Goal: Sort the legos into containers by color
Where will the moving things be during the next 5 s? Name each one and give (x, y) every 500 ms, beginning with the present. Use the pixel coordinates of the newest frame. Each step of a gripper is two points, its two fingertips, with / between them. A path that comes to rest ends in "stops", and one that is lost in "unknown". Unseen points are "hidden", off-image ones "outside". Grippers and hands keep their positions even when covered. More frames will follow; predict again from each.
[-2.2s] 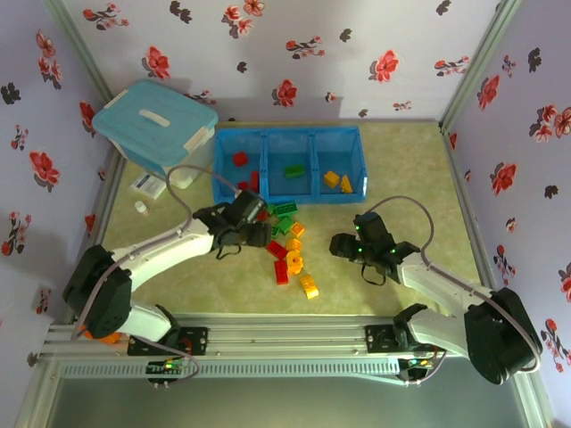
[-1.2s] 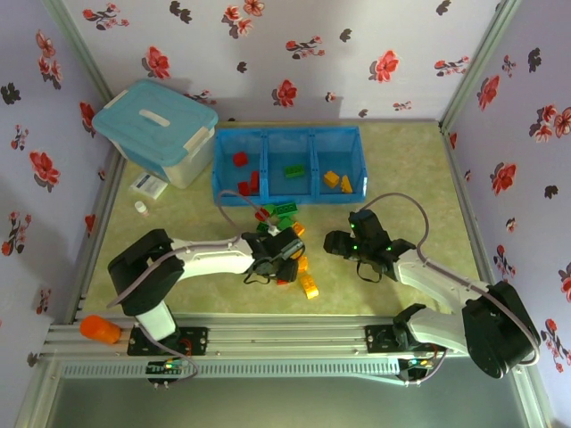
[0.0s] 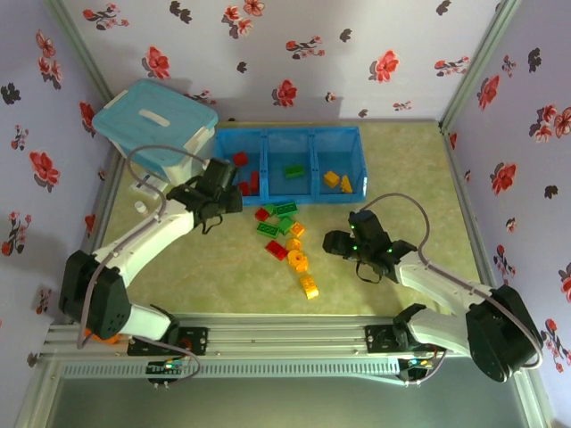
yellow rounded brick: (298, 260) (298, 260) (298, 260) (298, 260) (298, 261) (299, 265) hidden hidden (348, 184) (342, 179) (340, 183)
robot's left gripper: (226, 199)/(235, 198) (226, 177)/(235, 176) (223, 172)/(244, 171) (221, 189)/(241, 189) (212, 218)/(232, 217) (211, 230)/(230, 229) (213, 231)/(231, 230) (224, 245)/(242, 245) (229, 248)/(247, 250) (235, 246)/(253, 248) (242, 243)/(261, 245)
robot's right gripper: (328, 241)/(345, 246) (329, 243)/(346, 247) (330, 245)/(348, 249) (311, 251)/(333, 250) (290, 259)/(312, 251) (290, 266)/(305, 258) (293, 255)/(303, 249) (319, 216)/(330, 213) (349, 178)/(360, 178) (338, 168)/(361, 170) (335, 198)/(357, 200)

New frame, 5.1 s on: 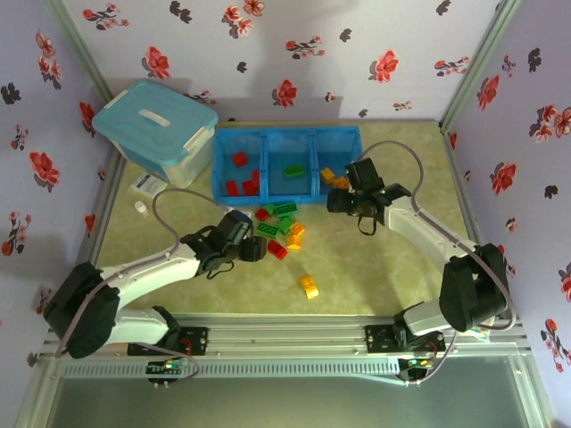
green rectangular brick: (268, 229) hidden hidden hidden hidden hidden (285, 177) (289, 184) (292, 189) stops
red rectangular brick: (277, 250) (277, 250) (277, 248) (277, 246) (277, 245) (277, 245) (277, 245) (277, 245) (277, 245) (273, 245) (256, 217)
robot's left gripper: (243, 243)/(262, 244) (255, 235)/(276, 237) (253, 237)/(275, 240) (254, 233)/(277, 236) (256, 227)/(278, 231) (259, 215)/(274, 218) (268, 160)/(289, 164) (241, 192)/(267, 195) (214, 228)/(237, 227) (204, 233)/(226, 231) (201, 238)/(223, 236)
robot's right gripper: (334, 202)/(356, 204) (335, 218)/(357, 221) (337, 223)/(360, 226) (338, 220)/(362, 224) (340, 223)/(363, 227) (341, 223)/(365, 226) (337, 229)/(360, 232) (321, 239)/(345, 237) (278, 243)/(296, 232) (271, 252)/(280, 243) (241, 179)/(246, 175)

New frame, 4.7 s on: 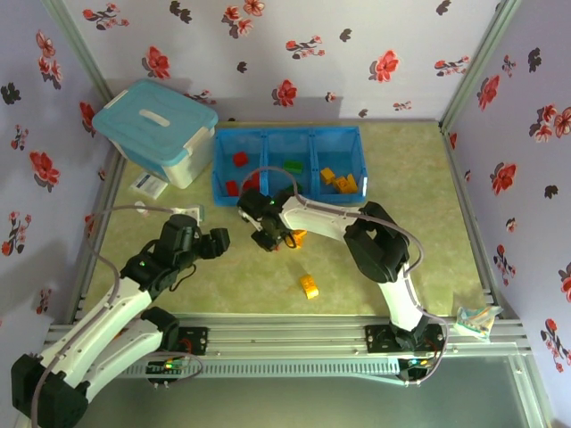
red rectangular brick: (271, 244) (246, 199) (232, 174) (235, 174) (236, 172) (236, 171) (237, 173) stops
robot's left gripper: (202, 235)/(224, 233) (202, 243)/(225, 241) (214, 244)/(238, 243) (242, 219)/(263, 221) (254, 211)/(269, 214) (255, 214)/(268, 217) (250, 213)/(259, 215) (219, 158)/(240, 158) (200, 184)/(228, 183) (195, 213)/(221, 210) (206, 217)/(231, 216)
robot's right gripper: (269, 243)/(273, 239) (239, 150)/(247, 145) (227, 157)/(256, 140) (279, 179)/(310, 164) (324, 207)/(357, 200) (331, 211)/(364, 207) (331, 210)/(363, 206) (305, 219)/(335, 213) (275, 212)/(304, 205) (277, 214)/(295, 209) (277, 193)/(296, 187)

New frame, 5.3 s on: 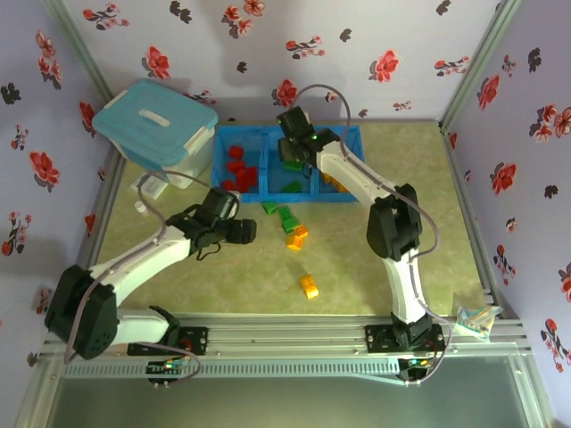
long green brick: (289, 160) (289, 160) (288, 158) (288, 157) (288, 157) (288, 157) (288, 157) (288, 157) (288, 157) (278, 158) (275, 159)
small green brick: (269, 208) hidden hidden hidden hidden hidden (292, 176) (292, 176) (292, 176) (283, 178) (281, 179)
small green brick: (285, 213) (285, 213) (285, 213) (285, 213) (285, 213) (285, 213) hidden hidden (294, 152) (296, 171) (295, 172)
robot's left gripper: (226, 227)/(250, 229) (250, 215)/(273, 218) (261, 203)/(280, 206) (265, 204)/(276, 206) (267, 161)/(279, 162) (261, 151)/(287, 154) (219, 184)/(247, 184) (205, 206)/(233, 206) (225, 225)/(252, 230) (257, 225)/(280, 232) (279, 222)/(293, 228)
robot's right gripper: (287, 151)/(306, 148) (282, 166)/(313, 158) (309, 192)/(342, 188) (315, 202)/(347, 200) (310, 206)/(340, 204) (298, 206)/(328, 202) (276, 213)/(295, 208) (278, 209)/(286, 207) (283, 140)/(302, 138) (290, 168)/(322, 162) (325, 198)/(357, 197)

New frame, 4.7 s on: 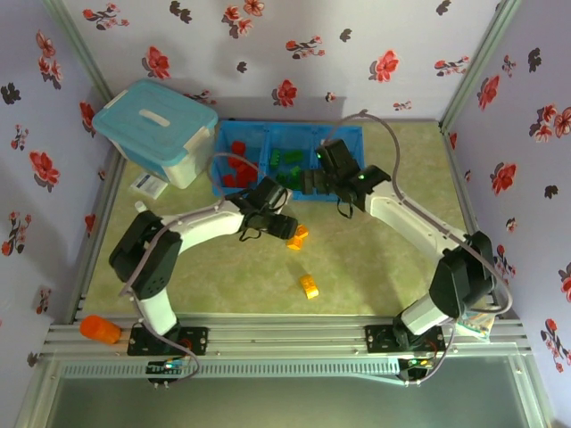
robot's left gripper: (271, 221)/(291, 228) (278, 224)/(290, 229) (284, 217)/(292, 222) (283, 211)/(302, 219) (288, 213)/(299, 217) (273, 156)/(285, 159) (254, 160)/(283, 165) (227, 220)/(252, 223) (227, 233)/(249, 235) (252, 241)/(272, 247) (277, 235)/(296, 241)
robot's right gripper: (310, 179)/(342, 176) (332, 199)/(364, 200) (331, 201)/(364, 203) (332, 203)/(364, 205) (336, 204)/(368, 206) (333, 207)/(365, 210) (316, 223)/(347, 222) (292, 232)/(320, 228) (295, 231)/(308, 229) (313, 180)/(323, 180) (329, 154)/(358, 156)

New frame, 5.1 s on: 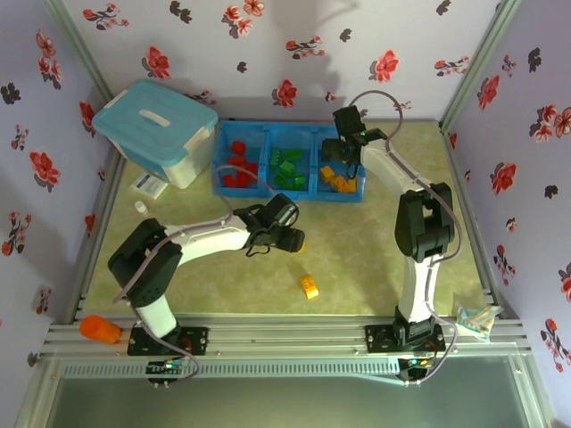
small yellow brick: (296, 243) hidden hidden hidden (350, 162) stops
long yellow brick: (309, 286) (309, 286) (309, 286) (309, 286) (309, 286) (302, 287) (296, 288) (299, 289) (302, 290) hidden hidden
robot's left gripper: (279, 234)/(298, 240) (289, 238)/(303, 244) (289, 238)/(298, 242) (299, 153)/(309, 155) (307, 145)/(333, 151) (284, 127)/(315, 136) (223, 178)/(256, 184) (198, 205)/(232, 208) (193, 209)/(227, 211) (191, 214)/(224, 215) (166, 229)/(202, 225)
robot's right gripper: (330, 154)/(358, 156) (344, 191)/(375, 194) (346, 212)/(375, 215) (317, 263)/(345, 258) (310, 272)/(338, 266) (295, 277)/(317, 270) (282, 281)/(309, 269) (286, 289)/(302, 277) (288, 291)/(308, 278) (303, 289)/(312, 283) (330, 171)/(341, 171)

